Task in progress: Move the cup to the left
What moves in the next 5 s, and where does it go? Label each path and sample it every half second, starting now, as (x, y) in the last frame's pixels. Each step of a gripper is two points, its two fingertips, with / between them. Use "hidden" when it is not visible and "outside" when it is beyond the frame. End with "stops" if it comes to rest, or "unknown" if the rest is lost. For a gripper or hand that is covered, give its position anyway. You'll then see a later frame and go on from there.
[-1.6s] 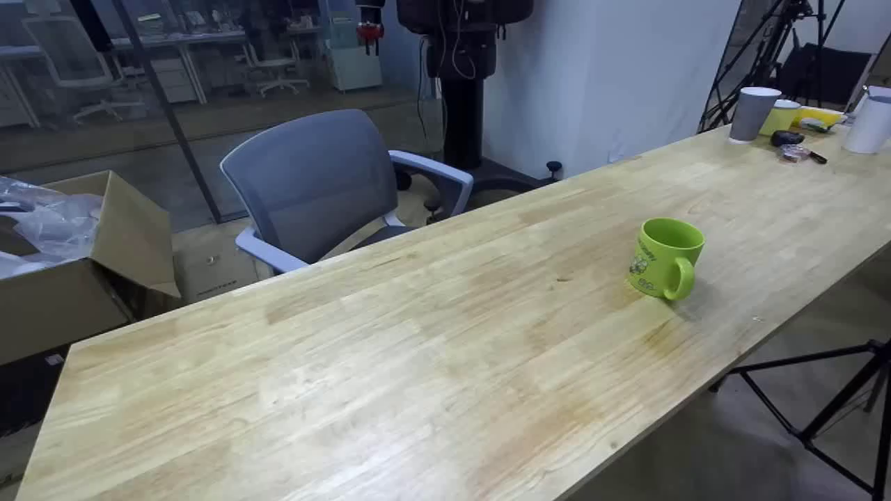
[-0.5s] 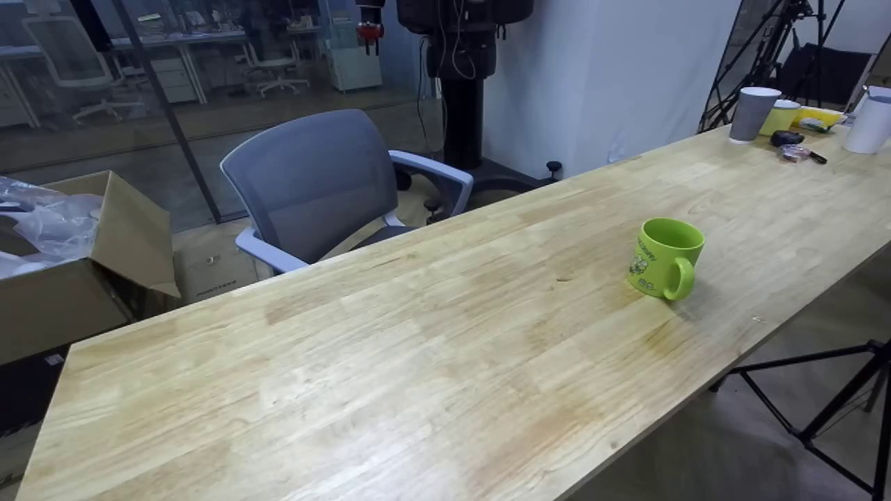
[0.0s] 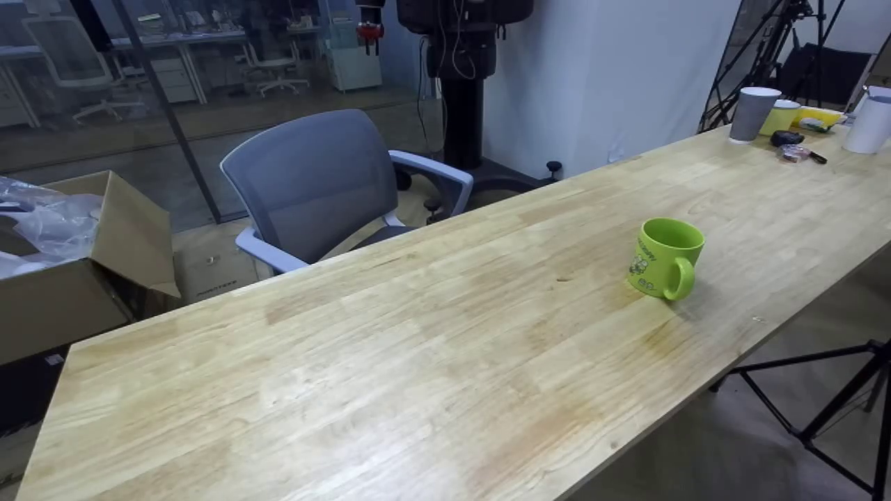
gripper: outside outside outside outside outside outside/(859, 63) outside/(837, 76) (856, 74)/(782, 81) (853, 73)/(781, 80) (853, 73)/(780, 80) (836, 88)/(766, 96)

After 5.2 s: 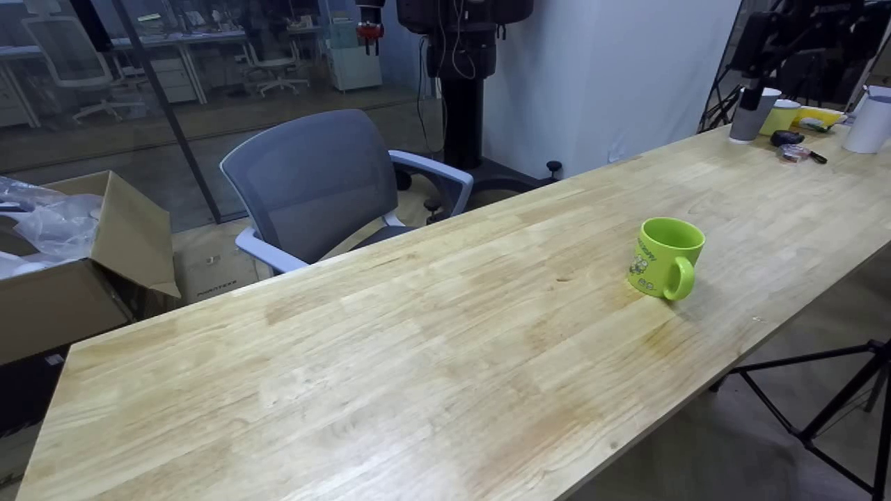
gripper: (816, 100)/(749, 108) (778, 132)/(717, 143) (747, 162)/(690, 172) (710, 176)/(654, 184) (710, 179)/(655, 187) (715, 193)/(659, 200) (724, 219)/(668, 227) (724, 220)/(668, 228) (722, 221)/(667, 230) (719, 222)/(665, 230) (721, 234)/(671, 242)

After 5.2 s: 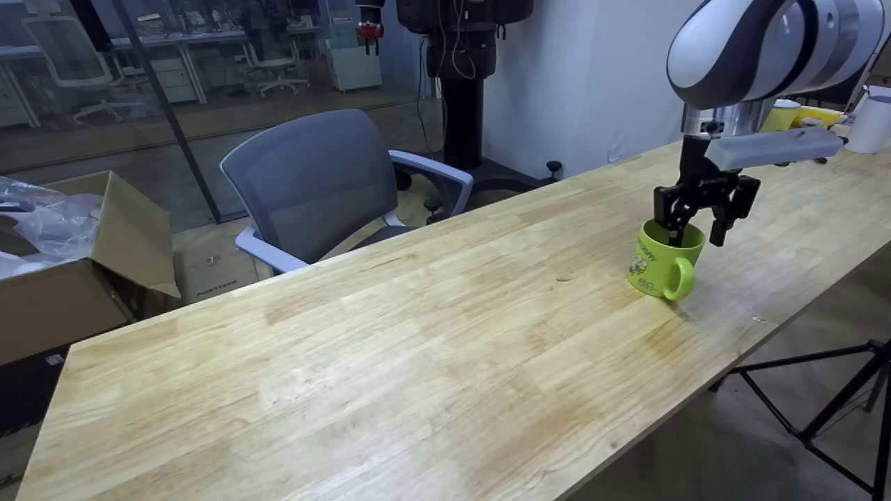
green mug: (665, 259) (671, 260) (667, 245) (662, 229) (645, 224) (617, 235) (607, 246) (597, 257) (588, 267) stops
gripper: (716, 243)/(676, 249) (703, 260)/(691, 262) (698, 255)/(693, 256) (689, 228)/(683, 229) (671, 224)/(665, 225) (640, 234)/(635, 235) (615, 251)/(610, 252) (607, 261)/(603, 262) (619, 258)/(598, 265) (634, 246)/(593, 261) (621, 210)/(577, 228)

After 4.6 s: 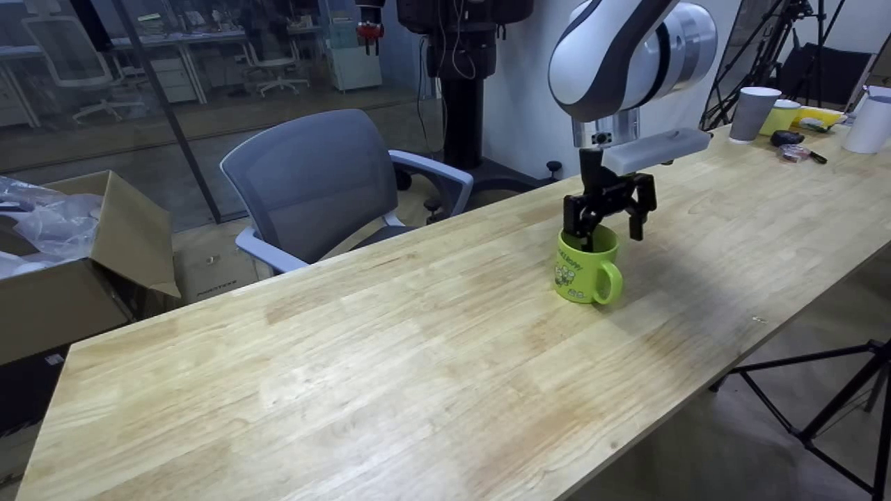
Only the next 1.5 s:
gripper: (634, 240)/(590, 256) (619, 203)/(575, 220) (613, 170)/(568, 188) (615, 168)/(569, 185)

